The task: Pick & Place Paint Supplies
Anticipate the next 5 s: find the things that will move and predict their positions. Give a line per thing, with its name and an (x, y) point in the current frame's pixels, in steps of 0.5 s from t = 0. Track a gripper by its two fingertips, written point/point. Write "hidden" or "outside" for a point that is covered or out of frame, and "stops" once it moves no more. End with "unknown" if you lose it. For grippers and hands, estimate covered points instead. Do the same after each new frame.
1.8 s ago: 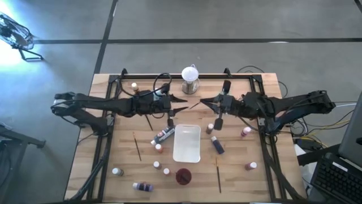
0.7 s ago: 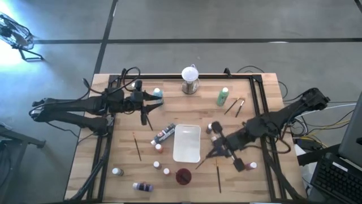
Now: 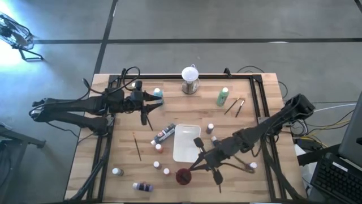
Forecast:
robot's left gripper: (161, 98)/(162, 103) (161, 98)/(162, 103) (161, 98)/(162, 103) (161, 98)/(162, 103) (161, 98)/(162, 103) (161, 101)/(162, 106) (158, 101)/(160, 106) (151, 97)/(154, 101) (152, 98)/(155, 101) (152, 97)/(155, 100) (153, 95)/(156, 99)
robot's right gripper: (188, 170)/(188, 170) (185, 172)/(185, 172) (183, 173)/(183, 173) (182, 172)/(182, 172) (183, 173)/(182, 170) (195, 167)/(191, 159) (216, 125)/(216, 119) (225, 107)/(227, 102) (227, 94)/(231, 89) (227, 94)/(232, 90) (239, 91)/(243, 89)

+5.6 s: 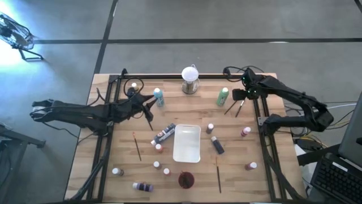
paintbrush with silver ferrule: (240, 108) (240, 108) (240, 108) (241, 108) (243, 107) (245, 103) (247, 96) (236, 99) (221, 112) (207, 129) (202, 151)
robot's right gripper: (241, 97)/(246, 97) (243, 99)/(249, 99) (242, 99)/(247, 99) (242, 101)/(245, 101) (247, 101)/(247, 101) (247, 91)/(247, 91) (247, 82)/(247, 82) (237, 89)/(237, 89) (222, 104)/(222, 104) (207, 124)/(207, 124) (202, 149)/(202, 149)

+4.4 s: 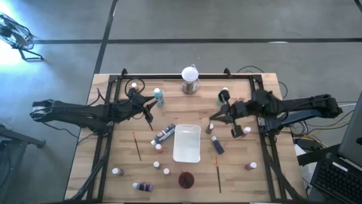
paintbrush with silver ferrule: (209, 125) (203, 147) (198, 166) (184, 181) stops
robot's right gripper: (209, 119)/(209, 119) (202, 144)/(202, 144) (198, 164)/(198, 164) (184, 178)/(184, 178) (183, 172)/(183, 172) (180, 172)/(180, 172) (181, 174)/(181, 174) (182, 173)/(182, 172) (183, 174)/(182, 168) (193, 166)/(190, 156) (194, 148)/(195, 143)

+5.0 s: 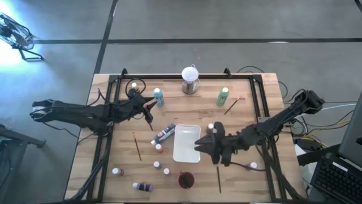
robot's left gripper: (154, 98)/(157, 101) (154, 98)/(157, 101) (154, 98)/(157, 101) (154, 98)/(157, 101) (154, 98)/(157, 101) (154, 98)/(157, 101) (154, 98)/(156, 102) (150, 97)/(153, 101) (137, 99)/(141, 101) (133, 102)/(140, 104) (134, 103)/(141, 104)
robot's right gripper: (194, 148)/(195, 143) (194, 129)/(195, 125) (189, 115)/(190, 112) (188, 110)/(189, 108) (188, 108)/(189, 107) (188, 106)/(189, 103) (207, 102)/(211, 96) (219, 94)/(222, 91) (226, 88)/(229, 86) (231, 87)/(236, 83) (230, 90)/(233, 87)

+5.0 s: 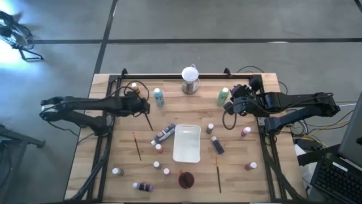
dark-handled paintbrush: (147, 118) (147, 118) (147, 118) (147, 118) (146, 118) (142, 118) (137, 110) (147, 103) (159, 118) (169, 132) (172, 150)
robot's left gripper: (134, 103)/(141, 104) (137, 105)/(144, 106) (138, 105)/(145, 105) (140, 105)/(145, 105) (142, 105)/(143, 105) (143, 104)/(143, 104) (142, 92)/(142, 92) (151, 87)/(151, 87) (163, 113)/(163, 113) (171, 129)/(170, 130) (175, 149)/(175, 149)

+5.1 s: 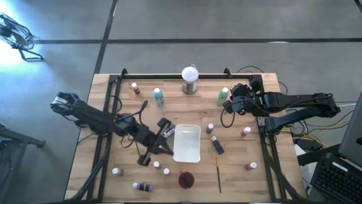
dark-handled paintbrush: (172, 154) (172, 168) (180, 179) (185, 182) stops
robot's left gripper: (174, 154)/(174, 154) (174, 167)/(174, 167) (180, 179)/(180, 180) (185, 183)/(185, 183) (188, 184)/(188, 184) (189, 184)/(188, 185) (188, 182)/(186, 185) (182, 153)/(181, 156) (156, 96)/(158, 98) (151, 94)/(152, 96) (155, 99)/(156, 101)

